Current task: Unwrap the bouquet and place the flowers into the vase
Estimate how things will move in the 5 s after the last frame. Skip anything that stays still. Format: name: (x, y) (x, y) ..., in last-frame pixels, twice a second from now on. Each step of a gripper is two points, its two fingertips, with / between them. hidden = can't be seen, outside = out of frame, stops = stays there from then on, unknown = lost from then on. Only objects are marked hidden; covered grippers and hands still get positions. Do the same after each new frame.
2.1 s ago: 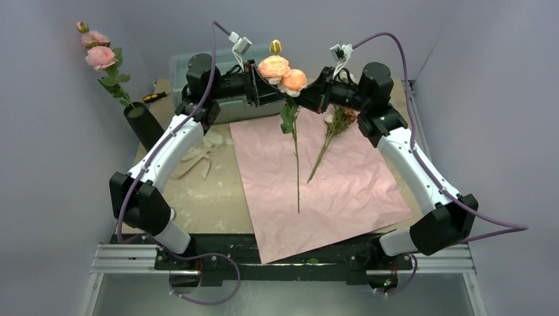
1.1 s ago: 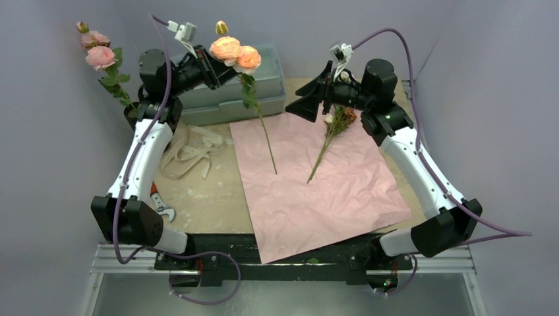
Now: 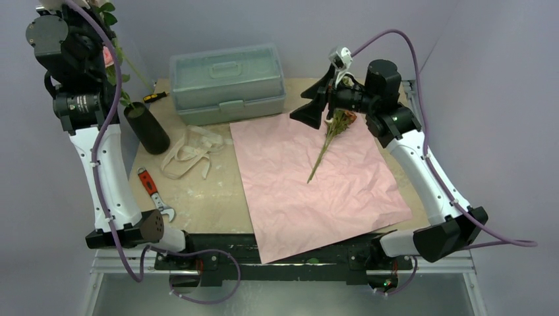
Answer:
peach rose stem: (110, 28) (105, 39) (107, 42) (113, 52) (119, 55) (124, 58) (129, 61) stops
robot's left gripper: (83, 1)/(83, 1) (73, 14)/(73, 14) outside (100, 43)/(100, 43) (117, 66)/(117, 66) (111, 80)/(133, 73) (120, 89)/(150, 84) (157, 94)/(181, 94) (164, 90)/(187, 91) stops
robot's right gripper: (291, 113)/(301, 94) (293, 115)/(303, 96) (295, 116)/(305, 97) (298, 112)/(310, 95) (303, 109)/(318, 99) (306, 112)/(322, 108) (312, 108)/(331, 109) (332, 112)/(343, 116) (339, 128)/(347, 131) (335, 125)/(342, 129) (336, 128)/(336, 128)

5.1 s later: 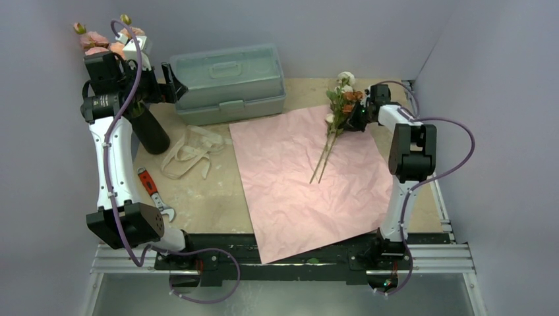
rust-orange rose stem: (341, 124) (339, 101) (310, 78) (280, 78) (271, 86) (235, 77) (167, 58) (105, 46) (97, 57) (95, 72) (98, 77)
robot's left gripper: (161, 87)/(185, 88) (166, 82)/(188, 84) (212, 73)/(223, 79) (254, 79)/(259, 86) (267, 85)/(268, 86) (250, 78)/(250, 78) (159, 57)/(159, 57) (78, 23)/(78, 23) (90, 50)/(90, 50) (108, 82)/(108, 82) (97, 96)/(110, 89)
robot's right gripper: (340, 127)/(340, 127) (344, 107)/(344, 107) (310, 93)/(310, 93) (282, 102)/(282, 102) (273, 109)/(273, 109) (271, 113)/(274, 102) (274, 116)/(279, 101) (279, 123)/(284, 107) (284, 124)/(290, 109) (286, 122)/(292, 108) (289, 121)/(295, 108)

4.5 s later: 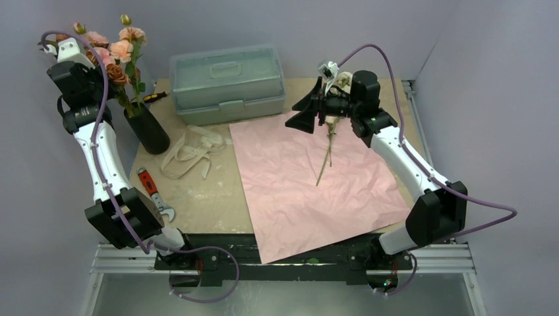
long white rose stem: (337, 119) (337, 119) (337, 119) (337, 119) (337, 119) (337, 119) (338, 116) (340, 101) (317, 84) (280, 84) (261, 90)
robot's left gripper: (106, 83)/(106, 83) (96, 99)/(111, 90) (93, 110)/(117, 94) (111, 106)/(137, 93) (144, 93)/(170, 88) (144, 91)/(171, 86) (143, 91)/(169, 86) (147, 84)/(172, 81) (174, 70)/(188, 68) (227, 75)/(236, 78) (258, 80)/(261, 82)
robot's right gripper: (286, 122)/(292, 108) (289, 121)/(296, 108) (295, 112)/(307, 106) (310, 111)/(323, 113) (334, 107)/(342, 110) (337, 113)/(344, 116) (339, 116)/(339, 116) (340, 96)/(340, 96) (317, 87)/(317, 87) (275, 97)/(275, 97) (257, 108)/(257, 108)

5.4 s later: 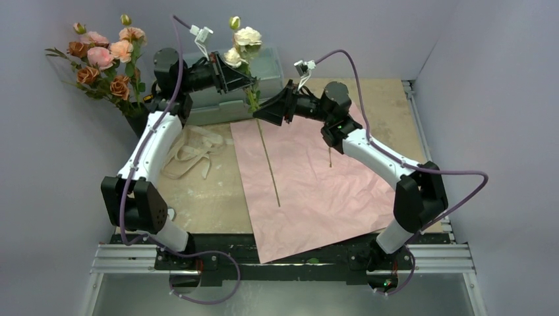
long white rose stem: (252, 94) (178, 63) (120, 41) (100, 37) (120, 45) (130, 55) (137, 59) (138, 53) stops
robot's left gripper: (252, 79)/(252, 79) (170, 39)/(171, 39) (100, 13)/(100, 13) (86, 7)/(86, 7) (116, 42)/(116, 42) (128, 60)/(130, 61) (118, 70)/(141, 72) (124, 80)/(156, 85) (156, 82)/(183, 93) (171, 81)/(197, 94) (183, 92)/(205, 100)
robot's right gripper: (254, 114)/(257, 108) (261, 123)/(269, 108) (278, 117)/(290, 103) (283, 120)/(294, 106) (284, 122)/(295, 111) (289, 121)/(303, 114) (292, 119)/(308, 115) (306, 119)/(323, 118) (324, 135)/(335, 135) (327, 141)/(335, 141) (328, 140)/(328, 140)

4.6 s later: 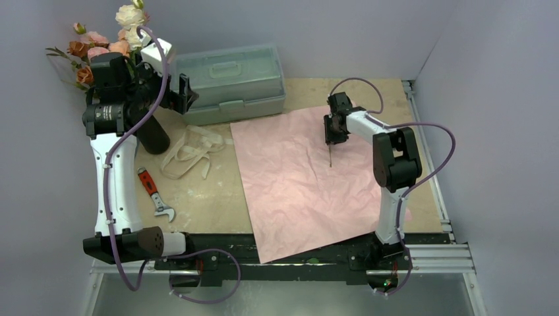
short cream rose: (329, 137) (327, 134) (295, 97) (267, 101) (262, 106) (237, 103) (191, 92) (162, 89) (136, 86) (138, 92) (140, 100)
robot's left gripper: (171, 81)/(197, 94) (188, 94)/(208, 100) (217, 94)/(226, 93) (251, 94)/(255, 97) (262, 99)/(263, 100) (234, 94)/(234, 94) (163, 76)/(163, 76) (131, 65)/(131, 65) (128, 65)/(128, 65) (136, 81)/(136, 81) (135, 92)/(135, 92)
robot's right gripper: (328, 143)/(334, 142) (326, 136)/(326, 136) (295, 102)/(295, 102) (266, 112)/(266, 112) (262, 118)/(262, 118) (262, 129)/(263, 120) (264, 133)/(266, 123) (274, 133)/(277, 124) (281, 132)/(284, 123) stops

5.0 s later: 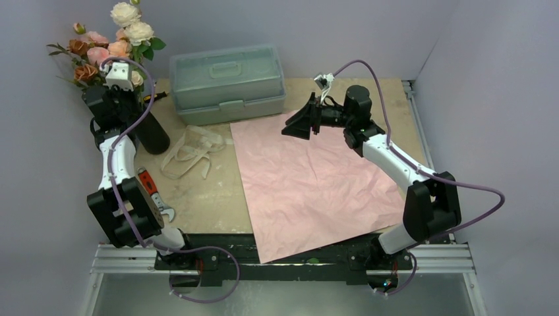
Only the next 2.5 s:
short cream rose: (140, 100) (140, 104) (146, 108) stops
robot's left gripper: (135, 92)/(135, 92) (130, 103)/(136, 103) (128, 111)/(144, 111) (128, 123)/(152, 123) (140, 127)/(165, 127) (192, 133)/(212, 141)
robot's right gripper: (283, 131)/(286, 123) (282, 132)/(285, 124) (282, 132)/(285, 125) (282, 132)/(285, 125) (285, 133)/(291, 124) (307, 132)/(323, 121)

